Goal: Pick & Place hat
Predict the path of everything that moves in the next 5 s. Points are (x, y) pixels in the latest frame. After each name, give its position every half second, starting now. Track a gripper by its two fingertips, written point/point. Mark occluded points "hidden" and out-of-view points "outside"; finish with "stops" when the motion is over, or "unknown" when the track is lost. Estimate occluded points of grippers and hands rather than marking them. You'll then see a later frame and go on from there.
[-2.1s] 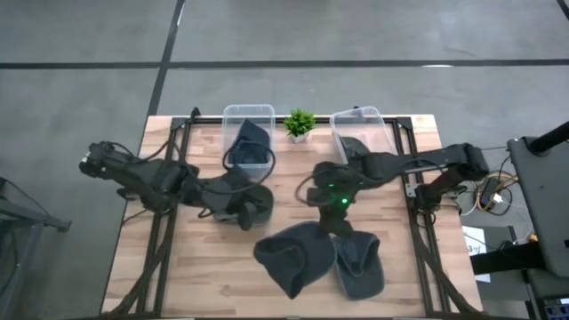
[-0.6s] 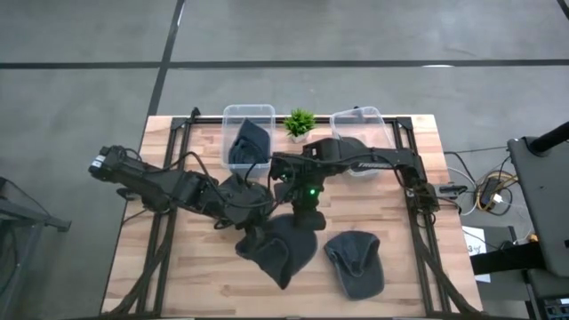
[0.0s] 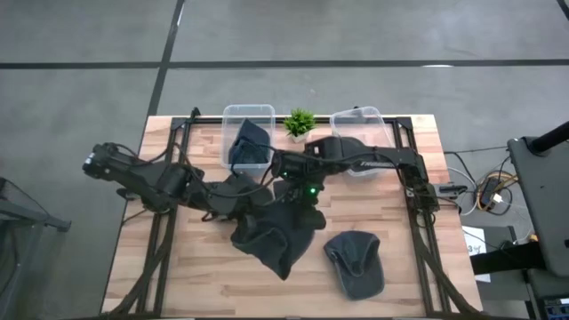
navy blue cap: (275, 237) (258, 213) (239, 165) (233, 130) (244, 122) (249, 128) (249, 134) (259, 128) (257, 132) stops
clear plastic bin: (249, 140) (249, 140) (249, 140) (249, 140) (249, 140) (249, 140) (252, 138) (263, 134) (261, 134) stops
robot's left gripper: (267, 212)/(268, 212) (252, 198)/(252, 199) (225, 153)/(226, 153) (205, 113)/(206, 113) (224, 107)/(224, 107) (231, 111)/(231, 111) (239, 118)/(239, 118) (242, 111)/(242, 111) (235, 124)/(241, 124) (235, 105)/(240, 104) (228, 101)/(232, 102)
robot's right gripper: (295, 230)/(293, 222) (295, 226)/(292, 216) (303, 192)/(304, 179) (307, 190)/(308, 177) (306, 200)/(308, 186) (303, 202)/(304, 188) (300, 200)/(302, 186) (299, 199)/(302, 186) (299, 199)/(301, 186) (299, 199)/(302, 186) (313, 214)/(315, 201)

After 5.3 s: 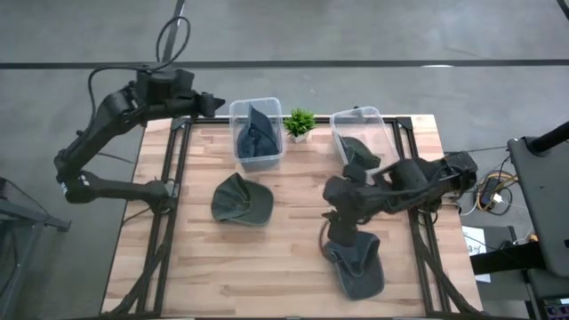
navy blue cap: (356, 263) (356, 263) (356, 263) (356, 263) (355, 265) (346, 269) (329, 258) (322, 247) (320, 249) (310, 257) (305, 255)
robot's left gripper: (220, 100)/(225, 100) (225, 99)/(229, 100) (228, 97)/(231, 98) (229, 97)/(232, 98) (229, 98)/(232, 99) (232, 103)/(234, 104) (246, 120)/(247, 122) (264, 154)/(265, 157) (291, 198)/(290, 204) (300, 217)/(299, 223) (296, 221)/(296, 227)
robot's right gripper: (323, 215)/(326, 202) (351, 228)/(358, 220) (368, 259)/(377, 254) (377, 271)/(386, 266) (371, 275)/(377, 272) (371, 274)/(371, 274) (355, 250)/(355, 250) (346, 234)/(346, 234) (342, 237)/(342, 236) (333, 241)/(333, 241) (329, 239)/(329, 239)

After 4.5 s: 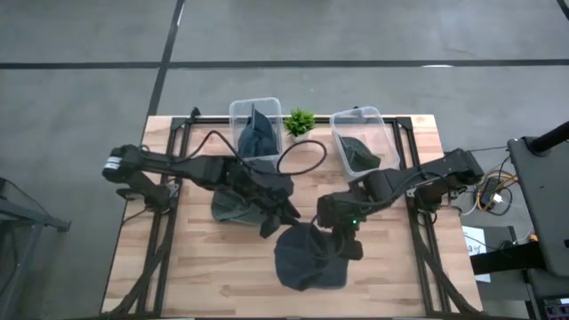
navy blue cap: (310, 257) (305, 255) (300, 250) (283, 229) (264, 200) (240, 166) (238, 159) (239, 160) (241, 161) (245, 164) (252, 167)
robot's left gripper: (300, 217)/(299, 223) (296, 221)/(296, 227) (297, 225)/(297, 225) (281, 210)/(281, 210) (259, 170)/(259, 170) (226, 133)/(226, 133) (230, 135)/(230, 135) (231, 136)/(231, 136) (232, 136)/(232, 136) (232, 137)/(232, 137) (233, 130)/(234, 135)
robot's right gripper: (333, 241)/(333, 241) (329, 239)/(329, 239) (327, 237)/(327, 236) (320, 233)/(320, 224) (310, 211)/(315, 195) (289, 202)/(296, 188) (286, 181)/(289, 172) (271, 179)/(272, 171) (250, 184)/(250, 176) (256, 173)/(256, 173) (261, 177)/(261, 177)

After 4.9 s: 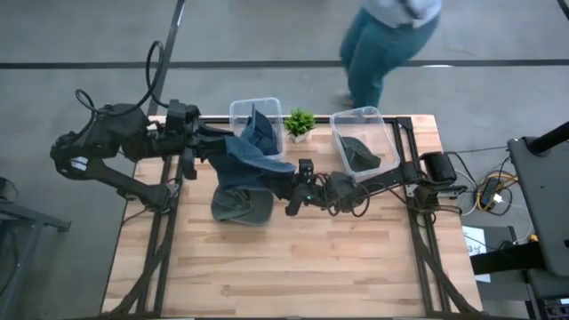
navy blue cap: (249, 166) (266, 169) (282, 171) (282, 172) (272, 170) (267, 170) (264, 166) (262, 145) (259, 105) (274, 110) (260, 124)
robot's left gripper: (234, 133)/(235, 137) (230, 139)/(232, 145) (226, 147)/(228, 154) (254, 157)/(258, 164) (255, 165)/(258, 173) (253, 158)/(256, 164) (252, 151)/(252, 152) (237, 119)/(237, 119) (226, 82)/(227, 82) (256, 92)/(256, 92) (244, 103)/(245, 104)
robot's right gripper: (259, 176)/(259, 176) (276, 174)/(276, 174) (301, 178)/(301, 178) (292, 176)/(292, 176) (281, 174)/(281, 174) (279, 175)/(279, 175) (275, 179)/(277, 177) (280, 200)/(288, 185) (300, 205)/(307, 184) (309, 205)/(315, 186) (311, 208)/(317, 190)

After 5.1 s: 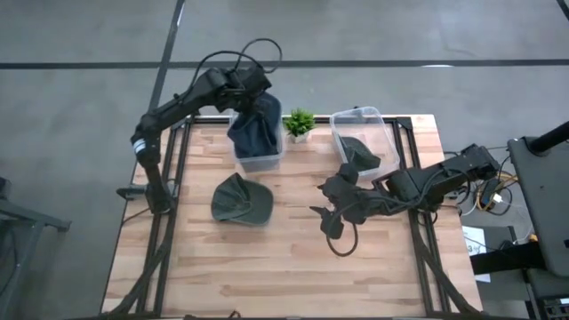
robot's left gripper: (244, 101)/(245, 101) (252, 110)/(253, 110) (250, 111)/(254, 113) (236, 98)/(244, 101) (228, 98)/(236, 101) (222, 98)/(230, 101) (217, 97)/(223, 102) stops
robot's right gripper: (311, 208)/(317, 190) (311, 208)/(318, 190) (312, 207)/(318, 189) (314, 207)/(320, 188) (308, 208)/(314, 192) (282, 197)/(290, 189) (278, 203)/(288, 197) (261, 202)/(270, 197) (265, 199)/(274, 194) (260, 199)/(268, 195) (262, 201)/(262, 201)

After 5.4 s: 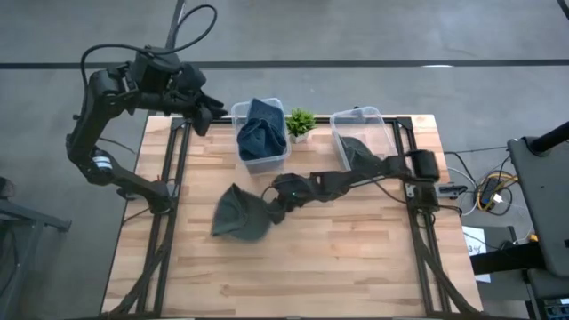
dark green cap: (241, 215) (256, 218) (272, 220) (283, 220) (280, 219) (278, 212) (283, 178) (294, 132) (299, 120) (301, 119) (300, 116)
robot's left gripper: (223, 105)/(227, 111) (236, 132)/(236, 139) (272, 170)/(271, 177) (285, 190)/(285, 198) (287, 195)/(286, 200) (285, 191)/(285, 191) (279, 156)/(279, 156) (279, 108)/(279, 108) (280, 100)/(280, 100) stops
robot's right gripper: (264, 210)/(264, 210) (296, 209)/(296, 209) (311, 211)/(311, 211) (312, 208)/(312, 208) (310, 205)/(310, 205) (307, 196)/(308, 194) (311, 177)/(317, 170) (318, 160)/(328, 154) (329, 149)/(340, 144) (322, 146)/(334, 139) (320, 146)/(332, 139)

